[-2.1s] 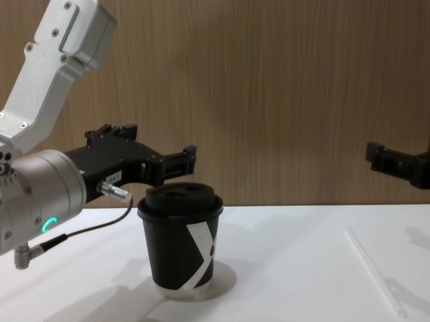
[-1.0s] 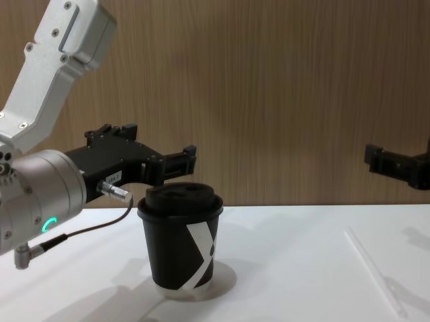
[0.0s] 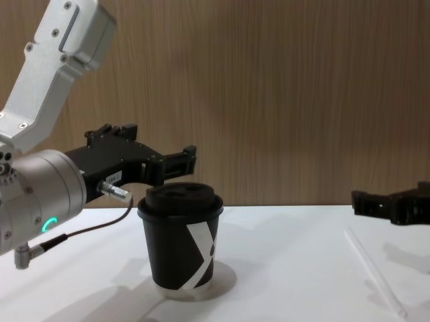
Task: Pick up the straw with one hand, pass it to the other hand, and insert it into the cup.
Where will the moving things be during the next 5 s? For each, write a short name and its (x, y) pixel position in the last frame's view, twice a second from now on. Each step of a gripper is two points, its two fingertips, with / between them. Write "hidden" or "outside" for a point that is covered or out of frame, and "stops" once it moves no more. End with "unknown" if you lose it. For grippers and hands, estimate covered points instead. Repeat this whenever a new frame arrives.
white straw: (375, 272) (375, 272) (375, 272) (375, 272) (375, 272) (375, 272) (375, 271) (376, 271) (368, 268) (362, 224) (358, 171)
right gripper: (356, 200)/(423, 190) (358, 220)/(423, 208) (359, 240)/(424, 226) (361, 258)/(424, 242) (362, 266)/(425, 251) (364, 275)/(425, 259) (371, 280)/(419, 268) (383, 284)/(408, 277) (392, 286)/(402, 282) (387, 243)/(394, 240) (379, 190)/(386, 187)

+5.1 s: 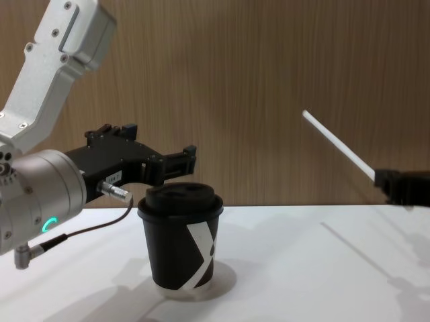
white straw: (357, 160) (323, 112) (286, 66) (274, 52) (270, 47) stops
left gripper: (132, 131)/(191, 154) (132, 131)/(191, 154) (132, 131)/(191, 154) (139, 119)/(198, 137) (156, 87)/(215, 92) (178, 50)/(222, 43) (200, 17)/(219, 0) (205, 15)/(208, 0) (214, 17)/(210, 0) (223, 24)/(221, 0) (233, 32)/(233, 0)
right gripper: (378, 179)/(384, 176) (343, 133)/(349, 130) (307, 91)/(313, 87) (295, 78)/(302, 74) (291, 72)/(297, 68) stops

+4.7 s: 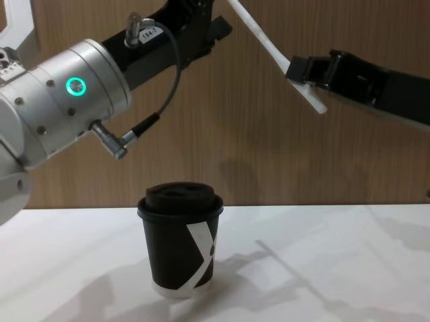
white straw: (269, 46) (269, 46) (268, 49) (266, 52) (262, 59) (247, 79) (243, 75) (234, 64) (200, 58) (177, 66) (183, 78)
left gripper: (226, 27)/(226, 0) (238, 35)/(238, 0) (236, 28)/(238, 5) (234, 22)/(238, 10) (231, 19)/(237, 16) (226, 28)/(232, 26) (224, 19)/(230, 17) (218, 0)/(224, 0) (193, 0)/(200, 0) (183, 0)/(190, 0) (188, 15)/(195, 14)
right gripper: (289, 70)/(295, 66) (289, 70)/(295, 66) (289, 70)/(295, 66) (289, 70)/(295, 66) (287, 69)/(296, 68) (279, 64)/(302, 76) (265, 56)/(312, 80) (260, 53)/(317, 82) stops

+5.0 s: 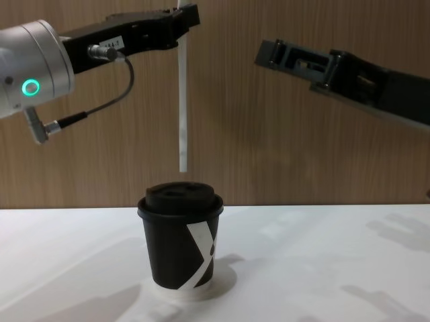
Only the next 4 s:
white straw: (183, 78) (189, 89) (190, 95) (194, 102) (198, 117) (198, 155) (199, 178) stops
left gripper: (188, 15)/(195, 14) (194, 27)/(201, 26) (196, 32)/(202, 31) (200, 38)/(206, 38) (204, 53)/(210, 52) (196, 62)/(219, 63) (184, 65)/(225, 65) (171, 65)/(225, 62) (165, 69)/(223, 63)
right gripper: (260, 53)/(317, 82) (260, 53)/(317, 82) (260, 53)/(317, 82) (260, 53)/(317, 82) (260, 53)/(317, 82) (260, 53)/(317, 82) (260, 53)/(317, 82) (264, 55)/(320, 82) (268, 56)/(324, 82)

